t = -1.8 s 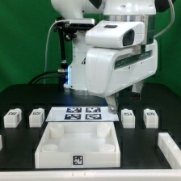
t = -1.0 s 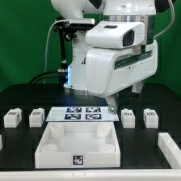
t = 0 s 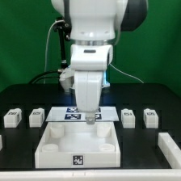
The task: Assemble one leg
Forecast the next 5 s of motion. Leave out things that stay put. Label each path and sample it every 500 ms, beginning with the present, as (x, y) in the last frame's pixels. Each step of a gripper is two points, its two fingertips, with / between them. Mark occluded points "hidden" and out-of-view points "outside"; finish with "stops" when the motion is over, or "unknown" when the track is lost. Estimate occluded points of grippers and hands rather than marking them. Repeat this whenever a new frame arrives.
white square tabletop: (79, 144) (79, 144) (79, 144) (79, 145) (79, 146) (99, 150) (120, 154) (125, 155) (126, 155) (128, 155) (128, 155)
gripper: (91, 122)/(93, 110) (81, 129)/(81, 117) (77, 137)/(78, 124) (78, 132)/(78, 128) (77, 131)/(78, 129) (92, 133)/(92, 132) (115, 139)/(115, 138) (118, 139)/(117, 138) (120, 141)/(119, 136) (120, 145)/(117, 132) (120, 146)/(117, 132)

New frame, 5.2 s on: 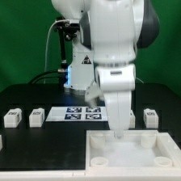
white table leg with tags: (150, 118) (150, 118) (150, 118) (150, 118) (150, 118) (150, 118) (150, 118) (150, 118) (154, 118) (154, 118) (152, 111)
gripper: (119, 140)/(117, 127) (130, 118)/(137, 108) (133, 116)/(152, 109) (140, 114)/(165, 110) (137, 115)/(163, 112) (142, 111)/(167, 110) (143, 113)/(168, 113) (144, 117)/(168, 117) (148, 117)/(164, 117) (150, 117)/(161, 117) (147, 110)/(159, 109)

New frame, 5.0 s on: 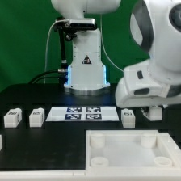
white table leg with tags: (152, 111) (153, 100) (153, 91) (153, 93) (157, 100) (163, 119) (166, 131) (166, 135) (165, 139) (165, 142) (164, 141)
gripper: (147, 110)/(159, 109) (145, 87)/(158, 85) (146, 90)/(159, 89) (145, 85)/(159, 83) (145, 88)/(159, 87) (156, 112)/(171, 110) (159, 125)/(173, 123) (157, 128)/(172, 125) (154, 134)/(169, 132) (155, 134)/(170, 132) (147, 137)/(177, 132)

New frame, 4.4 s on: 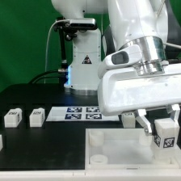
gripper: (155, 134)/(170, 132) (148, 136)/(176, 132) (145, 137)/(178, 131) (150, 135)/outside (154, 135)/outside (146, 138)/(179, 128) (155, 135)/(172, 132) (154, 137)/(171, 138) (153, 136)/(162, 142) (152, 134)/(165, 143) (150, 132)/outside

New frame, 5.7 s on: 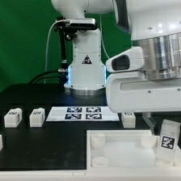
white table leg with tags: (167, 143) (166, 143) (165, 144) (165, 144) (165, 144) (163, 144) (162, 144) (164, 145) stops
gripper: (155, 135)/outside (158, 135)/(173, 138) (155, 135)/(166, 141) (147, 138)/(179, 140) (144, 140)/outside (154, 139)/(172, 136) (151, 136)/(167, 139) (157, 134)/(162, 141) (154, 132)/(176, 143) (148, 135)/outside (147, 140)/(179, 137)

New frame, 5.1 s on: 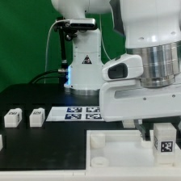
gripper: (151, 139)/(175, 138) (162, 137)/(176, 142) (167, 138)/(172, 146) (151, 138)/(179, 148) (146, 141)/outside (157, 140)/(175, 141) (162, 139)/(173, 146) (167, 138)/(169, 147) (162, 136)/(170, 155) (155, 132)/(178, 148) (144, 140)/outside

